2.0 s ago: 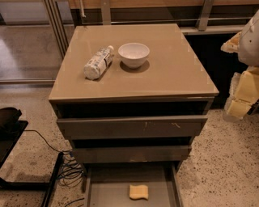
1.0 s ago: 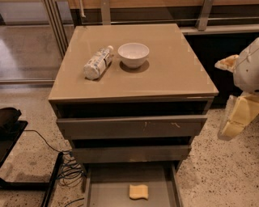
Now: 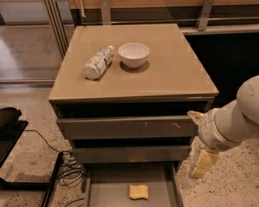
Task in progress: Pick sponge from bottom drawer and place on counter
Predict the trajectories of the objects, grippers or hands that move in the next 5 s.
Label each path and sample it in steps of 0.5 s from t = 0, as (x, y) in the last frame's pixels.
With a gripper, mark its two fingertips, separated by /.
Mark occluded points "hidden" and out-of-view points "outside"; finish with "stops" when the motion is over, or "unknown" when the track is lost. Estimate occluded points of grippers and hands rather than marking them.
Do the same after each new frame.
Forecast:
robot gripper: (188, 113)/(192, 177) (182, 119)/(189, 181) (175, 129)/(183, 188) (167, 141)/(176, 197) (164, 150)/(172, 202) (164, 157)/(170, 205) (163, 159)/(169, 205) (157, 160)/(162, 205) (154, 162)/(158, 205) (152, 166)/(155, 205) (151, 172)/(156, 205)

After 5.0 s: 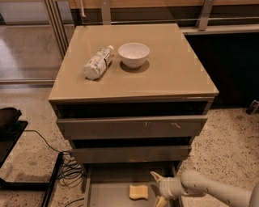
robot gripper: (151, 172)/(156, 205) (147, 173)/(152, 205) (144, 174)/(148, 205) (143, 176)/(145, 205) (141, 177)/(143, 205) (140, 180)/(140, 205) (138, 185)/(136, 203) (137, 186)/(136, 202) (137, 187)/(136, 201) (138, 185)/(138, 199) (140, 182)/(139, 197)

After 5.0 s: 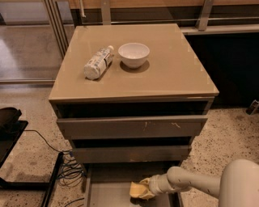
yellow sponge: (140, 190) (143, 184) (147, 178) (154, 170) (159, 160) (161, 157) (166, 150) (172, 138) (181, 127) (188, 118) (193, 109)
robot gripper: (140, 182)/(139, 197) (142, 176)/(143, 191) (145, 170)/(147, 186) (152, 160)/(154, 177) (157, 149)/(159, 167) (158, 147)/(161, 165) (162, 139)/(165, 158) (168, 126)/(173, 146) (177, 115)/(183, 135) (184, 106)/(190, 127) (188, 97)/(195, 119)

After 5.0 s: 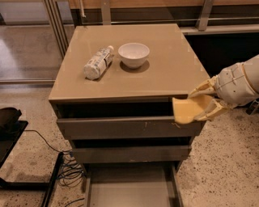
yellow sponge: (193, 109) (192, 100) (188, 79) (182, 63) (175, 57) (172, 61) (168, 67) (166, 71) (166, 71) (165, 73) (165, 74)
robot gripper: (188, 97)/(195, 119) (187, 88)/(193, 110) (185, 66)/(189, 88) (182, 49)/(182, 70) (176, 44)/(174, 63) (172, 49)/(171, 67) (168, 56)/(168, 73) (166, 59)/(165, 77) (166, 59)/(165, 77) (167, 54)/(166, 79) (168, 49)/(167, 81)

